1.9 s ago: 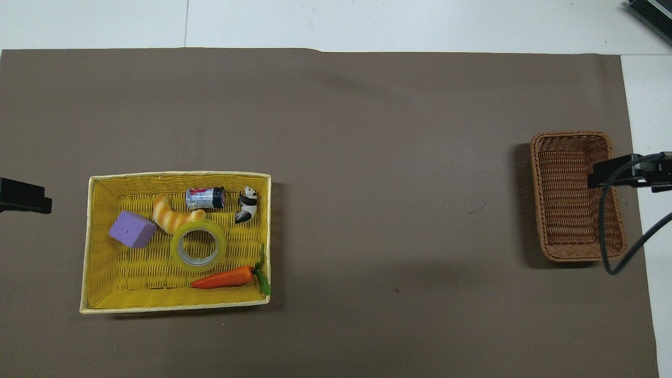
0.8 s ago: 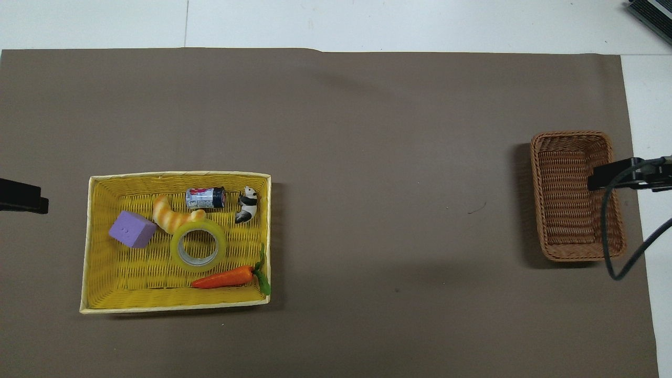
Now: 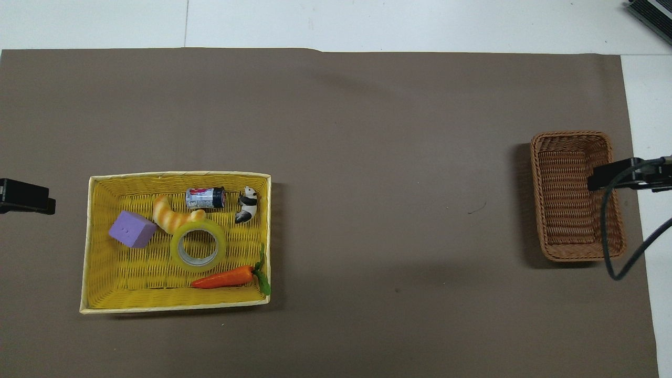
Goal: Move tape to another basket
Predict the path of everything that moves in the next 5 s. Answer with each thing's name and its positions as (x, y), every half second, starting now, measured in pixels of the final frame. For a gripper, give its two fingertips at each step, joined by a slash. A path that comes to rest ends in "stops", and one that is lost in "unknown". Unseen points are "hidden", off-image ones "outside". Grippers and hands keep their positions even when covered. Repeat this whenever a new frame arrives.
yellow tape roll: (198, 245) (198, 245) (198, 245) (198, 245) (198, 245) (198, 245) (198, 246) (198, 254) (198, 248) (213, 234) (274, 239)
robot's left gripper: (48, 206)/outside (54, 210)/outside (60, 214)/outside (100, 215)/(49, 208) (161, 217)/(118, 207) (182, 241)/(144, 233) (192, 253)/(156, 248) (183, 255)/(175, 254) (174, 252)/(165, 252) (195, 235)/(187, 236) (256, 241)/(248, 240)
robot's right gripper: (652, 184)/(593, 183) (652, 184)/(593, 183) (652, 184)/(593, 183) (652, 184)/(593, 183) (652, 184)/(593, 183) (652, 184)/(593, 183) (652, 184)/(593, 183) (652, 184)/(593, 183) (652, 184)/(593, 183) (625, 185)/(571, 184) (552, 196)/(505, 199)

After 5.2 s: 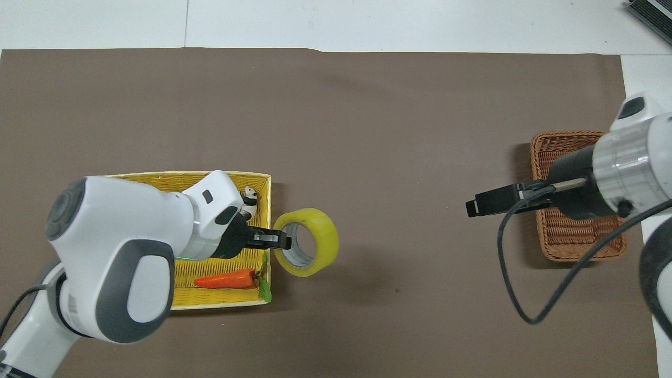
yellow tape roll: (306, 243) (391, 245) (410, 240) (416, 234) (420, 222) (416, 231) (414, 235) (408, 239) (410, 238) (424, 236) (517, 210)
robot's left gripper: (289, 241)/(280, 241) (375, 251)/(364, 253) (392, 248)/(381, 252) (400, 244)/(390, 250) (406, 235)/(396, 242) (413, 225)/(389, 246) (413, 216)/(386, 260) (402, 221)/(385, 274) (398, 218)/(390, 276) (329, 179)/(322, 240) (234, 149)/(226, 207)
robot's right gripper: (517, 202)/(472, 208) (460, 222)/(420, 228) (457, 233)/(419, 241) (451, 235)/(420, 242) (445, 231)/(427, 235) (441, 233)/(427, 236) (432, 234)/(428, 235) (427, 236)/(423, 237) (429, 234)/(424, 235) (439, 234)/(435, 235) (529, 213)/(526, 213)

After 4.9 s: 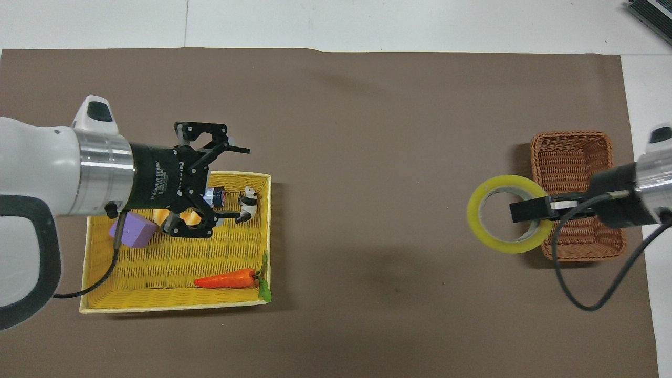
yellow tape roll: (509, 214) (575, 182) (584, 175) (580, 182) (573, 185) (571, 186) (570, 187) hidden (570, 187) stops
robot's left gripper: (245, 151)/(237, 210) (179, 153)/(158, 202) (153, 173)/(108, 195) (116, 172)/(62, 177) (90, 168)/(34, 175) (85, 170)/(29, 176) (82, 186)/(25, 191) (56, 199)/outside (49, 202)/outside stops
robot's right gripper: (515, 217)/(511, 217) (580, 185)/(578, 184) (590, 180)/(587, 180) (585, 186)/(583, 185) (581, 190)/(572, 188) (615, 170)/(584, 169) (602, 143)/(564, 145) (557, 158)/(514, 154) (562, 171)/(510, 163) (659, 180)/(596, 173) (651, 189)/(589, 184)

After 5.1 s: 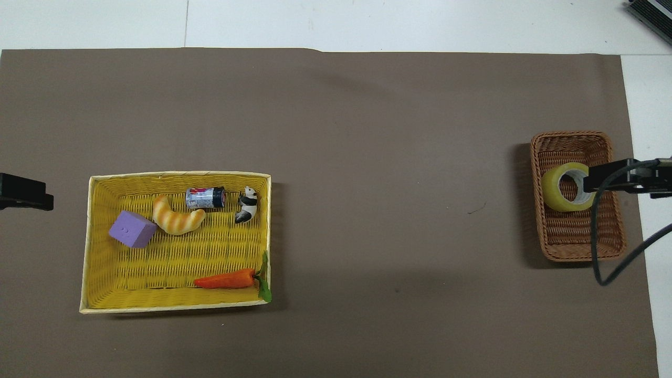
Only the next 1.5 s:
robot's right gripper: (651, 190)/(589, 184) (652, 193)/(590, 187) (656, 201)/(595, 196) (656, 198)/(594, 197)

